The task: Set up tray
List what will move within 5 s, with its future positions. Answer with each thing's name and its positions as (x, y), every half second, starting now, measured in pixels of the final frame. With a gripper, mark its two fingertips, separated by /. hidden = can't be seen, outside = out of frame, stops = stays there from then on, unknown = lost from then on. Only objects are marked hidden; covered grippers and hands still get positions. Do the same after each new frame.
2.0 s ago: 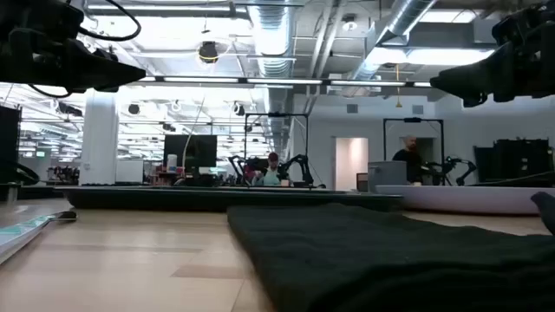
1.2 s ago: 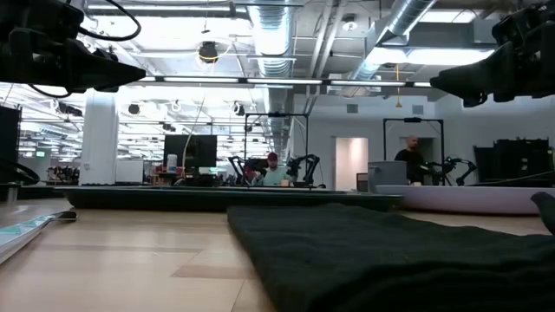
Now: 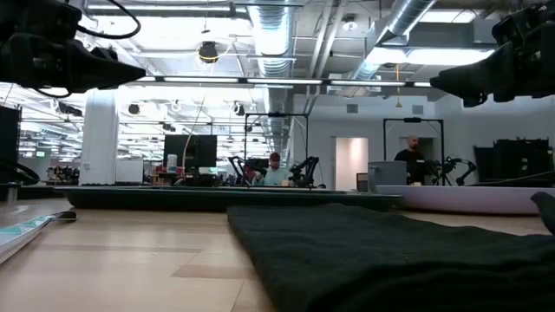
robot's left gripper: (145, 72)/(139, 72) (144, 77)/(139, 66) (147, 83)/(146, 69) stops
robot's right gripper: (437, 80)/(430, 85) (437, 80)/(430, 85) (440, 40)/(432, 57) (436, 12)/(431, 30) (382, 58)/(390, 65) (385, 115)/(392, 114) (393, 146)/(395, 143) (397, 156)/(398, 151) (395, 162)/(396, 158) (392, 163)/(392, 160) (392, 162)/(392, 162)

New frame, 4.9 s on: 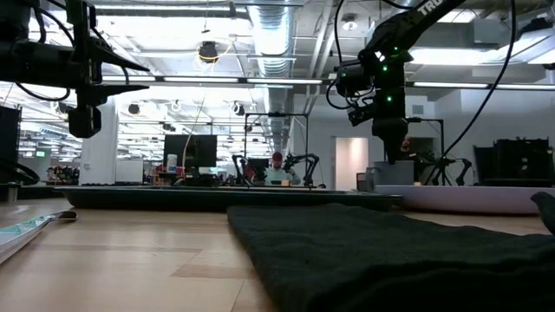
grey mug: (393, 179) (383, 169) (373, 159) (446, 169) (431, 170) (432, 171) (433, 171) (431, 170) (428, 170) (425, 169) (411, 160)
robot's right gripper: (392, 162)/(392, 162) (377, 135)/(377, 135) (357, 112)/(357, 112) (352, 120)/(352, 120) (370, 104)/(370, 104) (393, 55)/(393, 55) (457, 101)/(457, 101) (469, 121)/(484, 130) (452, 143)/(466, 154) (431, 145)/(440, 155) (410, 140)/(410, 140)

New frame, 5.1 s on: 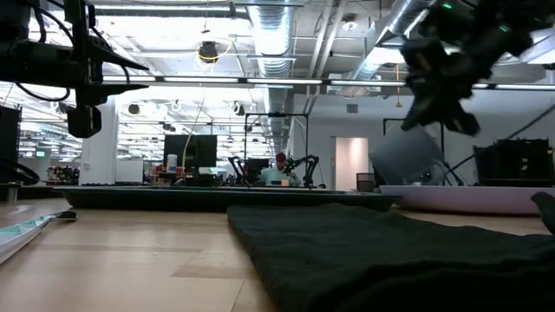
grey mug: (408, 158) (349, 136) (338, 161) (333, 166) (329, 166) (330, 175) (325, 175) stops
robot's right gripper: (403, 130)/(403, 130) (351, 120)/(351, 120) (334, 152)/(334, 152) (336, 154)/(336, 154) (331, 153)/(331, 153) (335, 165)/(335, 165) (330, 162)/(329, 162) (327, 154)/(326, 153) (319, 70)/(320, 74) (394, 53)/(397, 56) (437, 114)/(441, 117)

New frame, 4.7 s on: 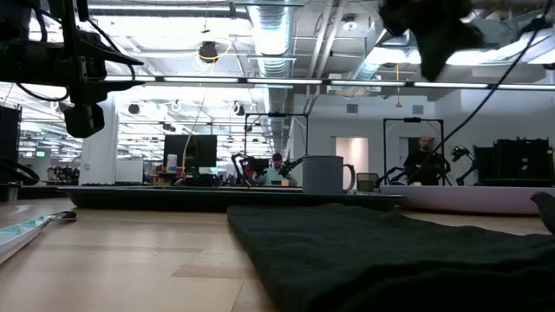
lilac plate: (472, 198) (472, 198) (472, 198) (472, 198) (472, 198) (472, 198) (472, 198) (472, 198) (471, 198) (469, 198) (441, 179)
robot's right gripper: (426, 81)/(431, 84) (440, 139)/(442, 140) (416, 150)/(417, 151) (456, 128)/(463, 129) (532, 124)/(543, 122) (447, 141)/(453, 143) (441, 169)/(445, 170) (442, 186)/(444, 185) (437, 186)/(439, 186) (439, 195)/(440, 195) (435, 187)/(435, 187)

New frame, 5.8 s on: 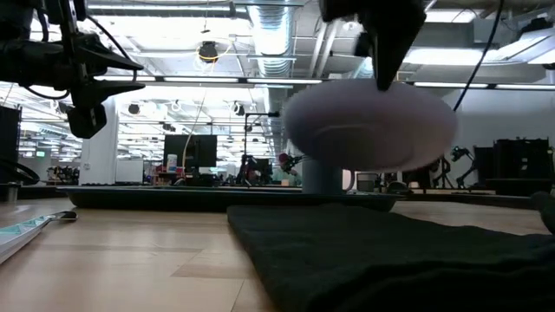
lilac plate: (370, 126) (315, 142) (307, 159) (306, 167) (304, 188) stops
robot's right gripper: (384, 91)/(384, 91) (353, 113)/(353, 113) (337, 134)/(337, 134) (321, 149)/(320, 150) (319, 141)/(320, 143) (410, 52)/(414, 55) outside outside outside outside outside

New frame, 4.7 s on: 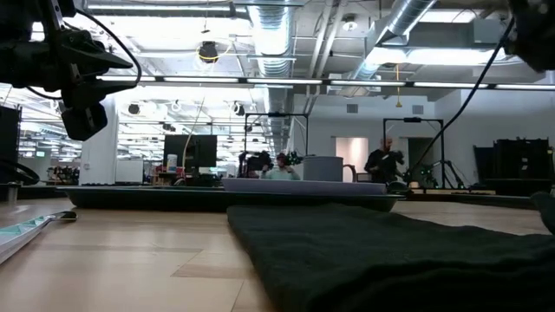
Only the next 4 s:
dark bowl: hidden hidden hidden (328, 123) (319, 138) (310, 153) (306, 161) (305, 166) (304, 166)
robot's left gripper: (136, 84)/(133, 69) (136, 84)/(133, 69) (136, 85)/(134, 70) (138, 85)/(136, 70) (141, 86)/(140, 71) (142, 86)/(140, 72) (142, 86)/(141, 72) (141, 86)/(141, 71) (142, 36)/(137, 20)
robot's right gripper: outside outside (405, 91)/(405, 91) (340, 113)/(340, 113) (328, 146)/(328, 146) (323, 151)/(323, 151) (327, 160)/(326, 160) (316, 148)/(312, 149) (298, 34)/(301, 46)

